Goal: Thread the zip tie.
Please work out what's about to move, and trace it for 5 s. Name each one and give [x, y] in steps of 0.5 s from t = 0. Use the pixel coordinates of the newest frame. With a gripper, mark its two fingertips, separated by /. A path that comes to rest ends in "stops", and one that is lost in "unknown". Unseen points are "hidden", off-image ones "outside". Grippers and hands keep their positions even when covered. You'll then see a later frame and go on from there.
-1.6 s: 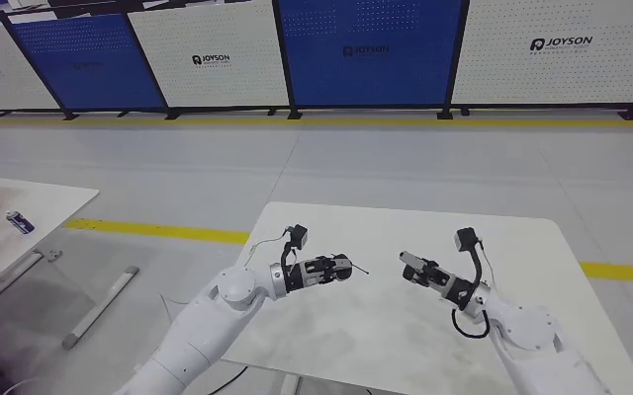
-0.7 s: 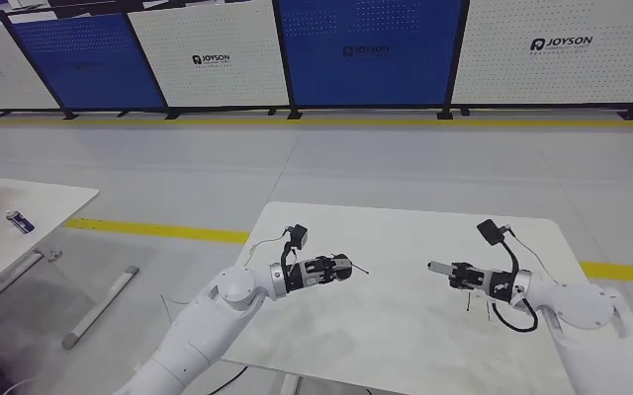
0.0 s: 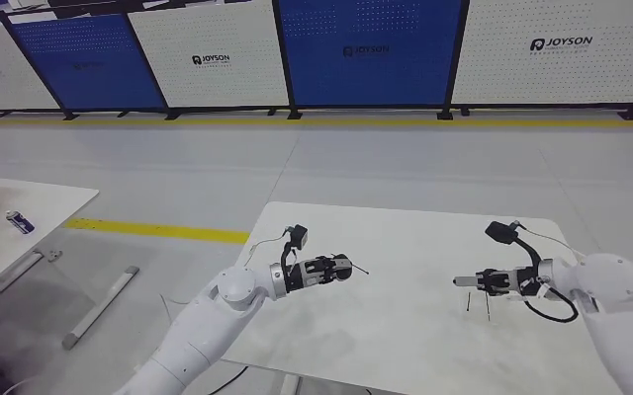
robot's right gripper: [454, 282]/[486, 284] [460, 285]/[497, 286] [466, 282]/[508, 284] [466, 281]/[517, 288] [465, 284]/[516, 286] [474, 290]/[504, 293] [475, 293]/[499, 295] [474, 294]/[496, 297] [476, 295]/[494, 298] [478, 296]/[490, 297] [484, 298]/[485, 298]

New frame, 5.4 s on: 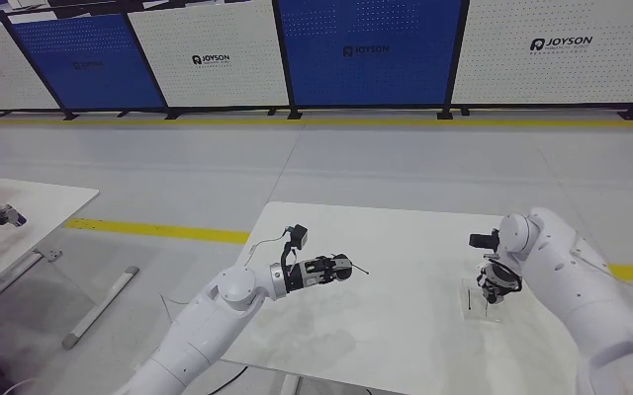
black zip tie: [350, 264] [350, 264] [350, 264] [350, 264] [350, 264] [350, 264] [350, 264] [354, 264] [357, 267] [361, 269] [365, 271]
black zip tie: [487, 301] [485, 297] [488, 281] [483, 268] [479, 255] [474, 263] [470, 276] [470, 276] [470, 276] [464, 267] [457, 262]
robot's left gripper: [353, 262]/[353, 262] [353, 262]/[353, 262] [353, 262]/[353, 262] [353, 262]/[353, 262] [353, 262]/[353, 262] [353, 262]/[353, 262] [353, 262]/[353, 262] [358, 263]/[358, 263] [361, 265]/[361, 265] [369, 269]/[369, 269] [369, 269]/[369, 269]
robot's right gripper: [484, 297]/[485, 297] [482, 293]/[482, 293] [485, 279]/[485, 279] [479, 271]/[480, 271] [478, 265]/[478, 265] [468, 259]/[469, 259] [467, 274]/[467, 274] [467, 274]/[467, 274] [467, 274]/[467, 274] [467, 274]/[467, 274] [447, 262]/[447, 262]

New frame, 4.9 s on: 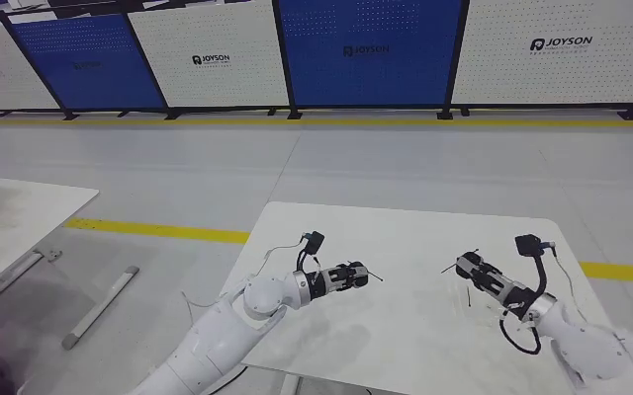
black zip tie: [460, 261] [444, 267] [436, 268] [434, 269] [427, 276] [422, 280] [413, 284] [410, 281] stops
robot's right gripper: [456, 259]/[456, 259] [439, 265]/[439, 265] [438, 260]/[438, 260] [429, 265]/[430, 265] [434, 267]/[434, 267] [415, 277]/[415, 277] [408, 282]/[408, 282] [409, 278]/[409, 278] stops

